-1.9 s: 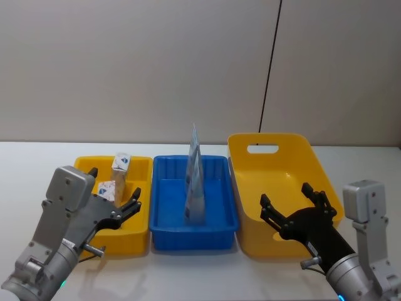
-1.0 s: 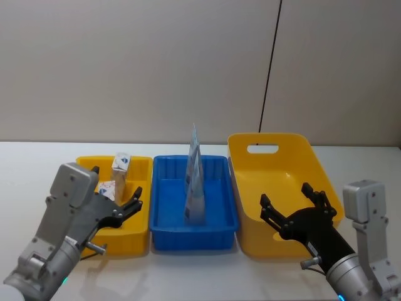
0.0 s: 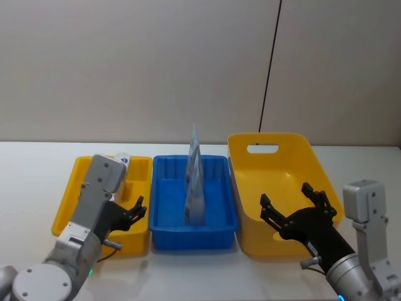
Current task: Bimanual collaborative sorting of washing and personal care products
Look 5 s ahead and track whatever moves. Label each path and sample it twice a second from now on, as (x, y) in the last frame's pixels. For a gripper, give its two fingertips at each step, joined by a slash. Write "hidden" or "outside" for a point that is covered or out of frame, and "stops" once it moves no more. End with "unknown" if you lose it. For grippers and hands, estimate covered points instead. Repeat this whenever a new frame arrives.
robot's left gripper: (99, 183)/(139, 200) (94, 200)/(134, 215) (91, 201)/(131, 212) (89, 194)/(129, 200) (93, 193)/(132, 198) (90, 186)/(128, 191) (92, 187)/(130, 192) (92, 192)/(130, 196) (93, 197)/(130, 200) (89, 199)/(126, 201) (88, 200)/(121, 201)

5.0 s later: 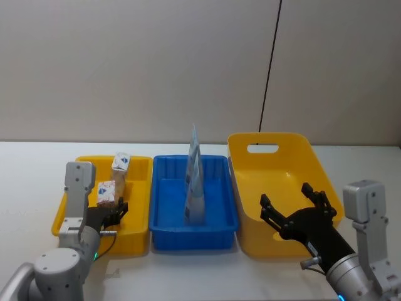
pink and white soap box: (107, 205) (102, 204) (96, 185) (91, 166) (103, 150) (121, 149) (140, 160) (158, 184) (177, 211) (184, 214) (188, 215)
robot's left gripper: (88, 200)/(121, 201) (94, 200)/(111, 200) (89, 191)/(104, 192) (85, 159)/(100, 162) (96, 136)/(111, 144) (117, 134)/(130, 144) (138, 144)/(149, 158) (158, 166)/(166, 183) (184, 199)/(188, 218) (191, 202)/(195, 221) (191, 198)/(195, 217)

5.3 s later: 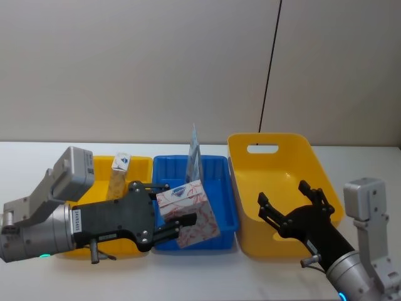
robot's right gripper: (260, 195)/(300, 182) (250, 190)/(286, 172) (240, 191)/(270, 167) (236, 199)/(256, 169) (239, 210)/(248, 175) (248, 226)/(243, 187) (246, 244)/(233, 203) (233, 249)/(222, 205) (228, 229)/(222, 187) (228, 230)/(221, 187) (219, 235)/(211, 192)

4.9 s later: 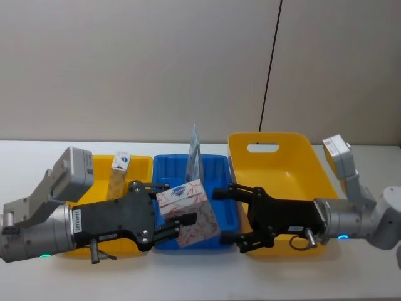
pink and white soap box: (188, 213) (188, 213) (188, 213) (188, 213) (185, 213) (197, 208) (218, 201) (239, 194) (265, 178) (282, 165) (292, 157)
robot's left gripper: (190, 196)/(195, 215) (191, 196)/(195, 215) (191, 196)/(195, 215) (191, 196)/(195, 215) (190, 196)/(195, 215) (189, 187)/(199, 225) (187, 182)/(199, 232) stops
robot's right gripper: (222, 235)/(214, 192) (212, 237)/(203, 195) (200, 244)/(193, 200) (189, 238)/(184, 201) (183, 230)/(181, 212) (183, 229)/(181, 213) (197, 233)/(195, 215) (228, 218)/(227, 201) (260, 194)/(261, 178) (276, 178)/(281, 165) (287, 168)/(296, 158)

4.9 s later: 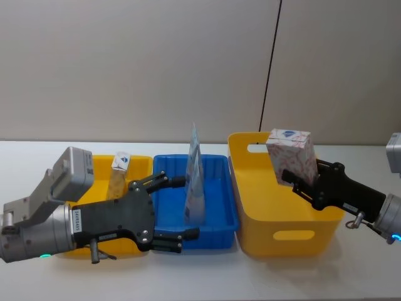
pink and white soap box: (292, 158) (290, 152) (288, 146) (286, 142) (280, 140) (274, 139) (265, 163) (257, 177) stops
robot's right gripper: (285, 170)/(293, 160) (293, 162)/(303, 154) (293, 154)/(304, 149) (277, 152)/(289, 148) (266, 148)/(278, 145) (268, 148)/(280, 145) (265, 147)/(278, 144) (256, 144)/(284, 136) (255, 135)/(287, 126) (260, 144)/(294, 133) (253, 175)/(289, 161)

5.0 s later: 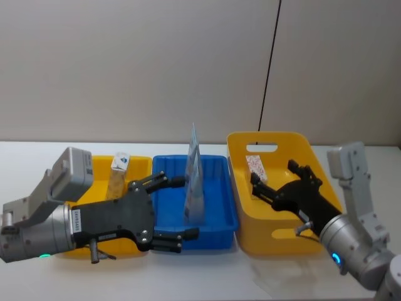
light blue refill pouch: (195, 191) (195, 191) (195, 191) (195, 191) (195, 191) (195, 191) (195, 191) (196, 191) (199, 191) (205, 187) (208, 177)
robot's right gripper: (253, 175)/(289, 161) (234, 200)/(271, 184) (218, 209)/(255, 194) (205, 206)/(241, 191) (196, 198)/(230, 182) (189, 192)/(222, 175) (183, 188)/(215, 171) (185, 183)/(207, 170) (193, 176)/(201, 172) (203, 169)/(205, 169) (209, 148)/(211, 148)

